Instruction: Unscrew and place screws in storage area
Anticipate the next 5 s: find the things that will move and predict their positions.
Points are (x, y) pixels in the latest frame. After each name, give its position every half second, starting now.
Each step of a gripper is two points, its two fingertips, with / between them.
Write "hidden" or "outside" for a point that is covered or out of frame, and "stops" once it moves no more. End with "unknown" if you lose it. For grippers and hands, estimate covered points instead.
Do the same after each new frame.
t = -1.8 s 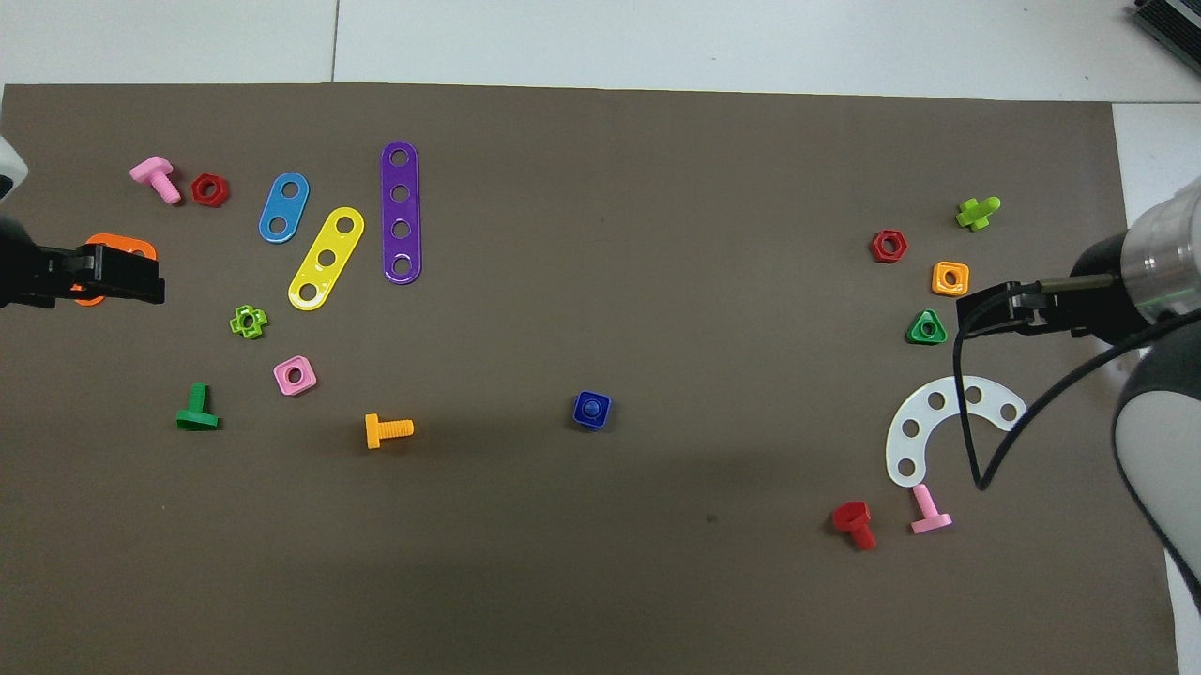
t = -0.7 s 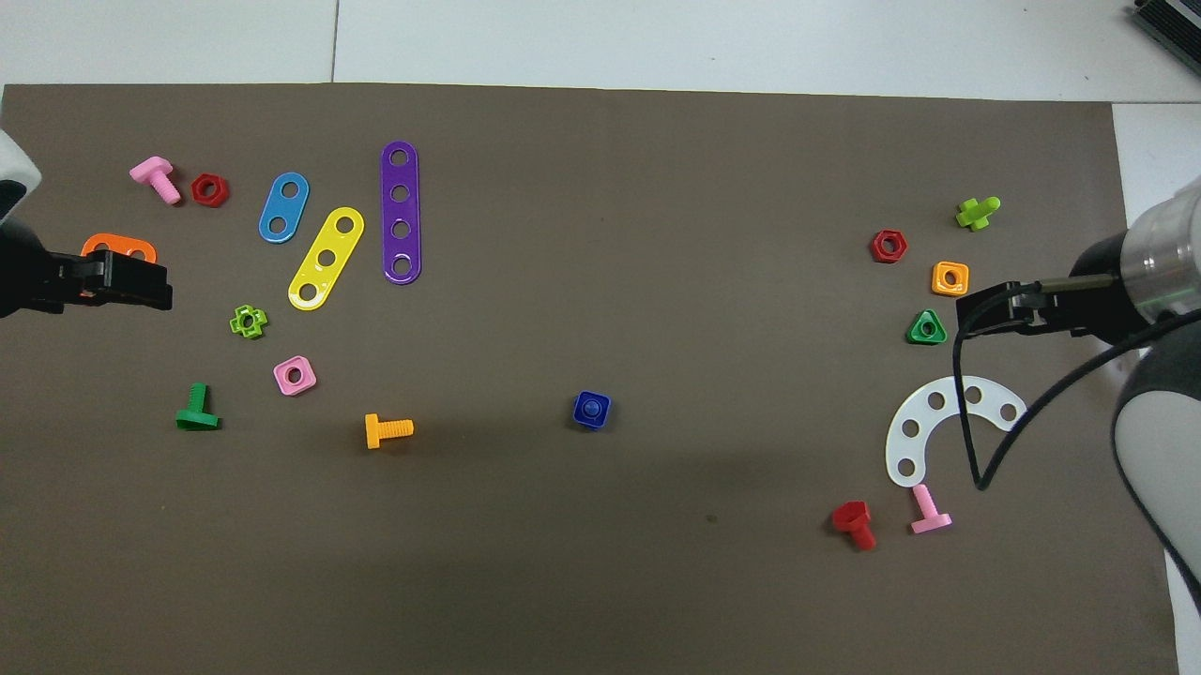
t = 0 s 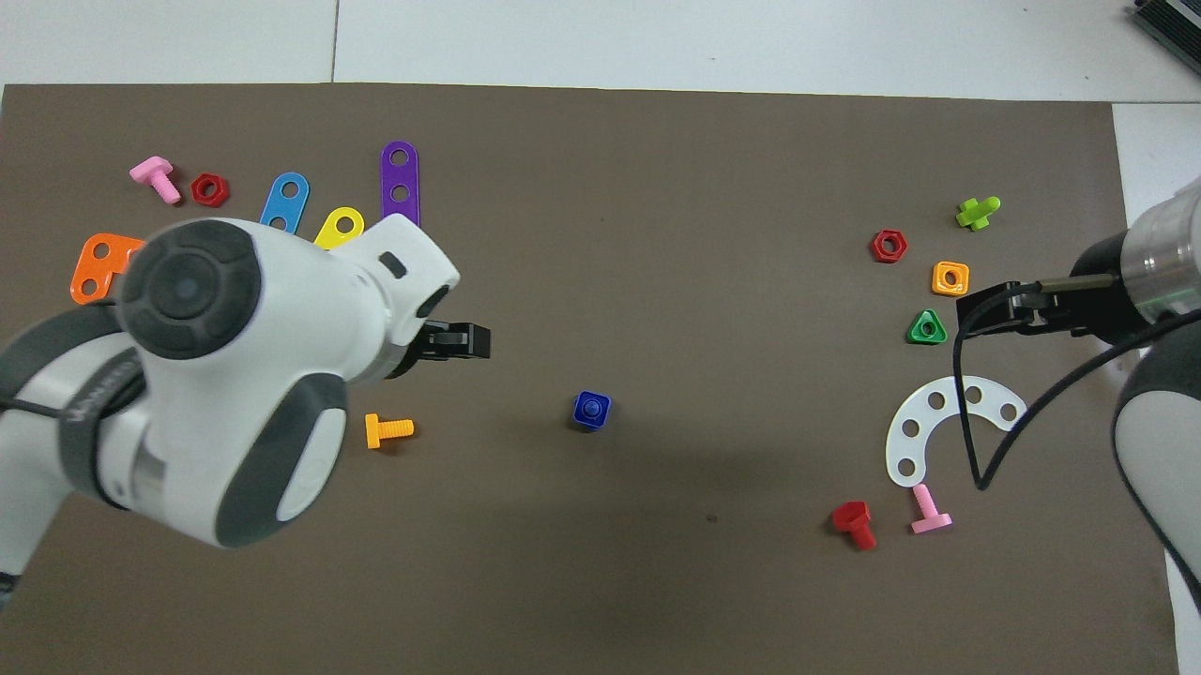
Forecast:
blue square nut: (591, 409) (591, 409) hidden hidden hidden hidden hidden hidden (548, 347) (406, 319) (372, 331)
robot's left gripper: (471, 342)/(391, 341) (587, 350)/(514, 346) (630, 385)/(568, 376) (619, 393)/(561, 379) (614, 397)/(565, 384) (612, 402)/(569, 390) (607, 401)/(577, 392) (613, 388)/(581, 380) (554, 328)/(519, 322) (416, 299)/(383, 295) (385, 327)/(354, 323)
robot's right gripper: (1071, 324)/(967, 326) (1071, 324)/(967, 326) (1071, 324)/(967, 326) (1071, 324)/(967, 326) (1072, 324)/(969, 326) (1080, 324)/(976, 325) (1080, 324)/(976, 325) (1062, 316)/(959, 320) (957, 314)/(865, 323) (838, 344)/(755, 348) (682, 378)/(611, 382)

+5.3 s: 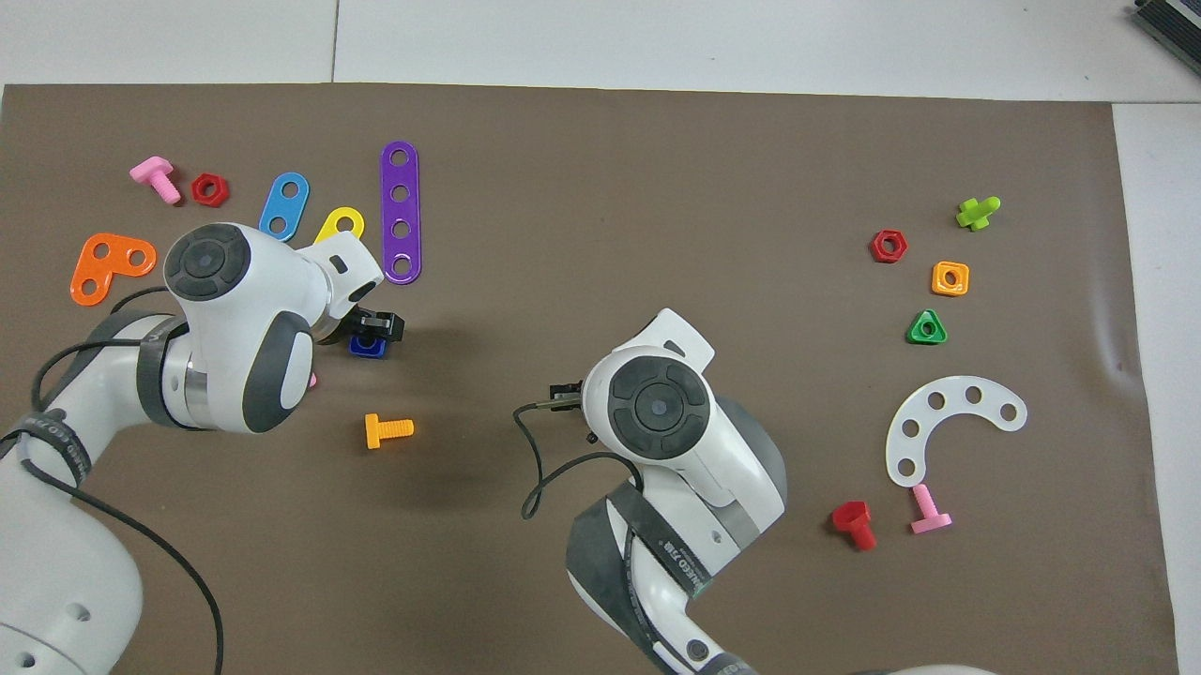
blue triangular-head screw: hidden hidden hidden hidden hidden (773, 312) (816, 304) (837, 300) stops
robot's left gripper: (387, 329)/(343, 324) (386, 326)/(321, 317) (296, 323)/(223, 319) (230, 340)/(151, 338) (165, 329)/(71, 326) (118, 312)/(6, 302) (135, 312)/(27, 303) (142, 310)/(38, 303) (132, 308)/(28, 302) (129, 295)/(24, 289) (127, 292)/(22, 286)
robot's right gripper: (644, 388)/(578, 391) (626, 386)/(573, 391) (613, 390)/(583, 393) (605, 390)/(592, 392) (684, 331)/(671, 332) (806, 289)/(792, 290) (852, 288)/(838, 288) (876, 281)/(825, 280) (947, 292)/(867, 288) (1027, 310)/(931, 302) (1047, 299)/(949, 294)

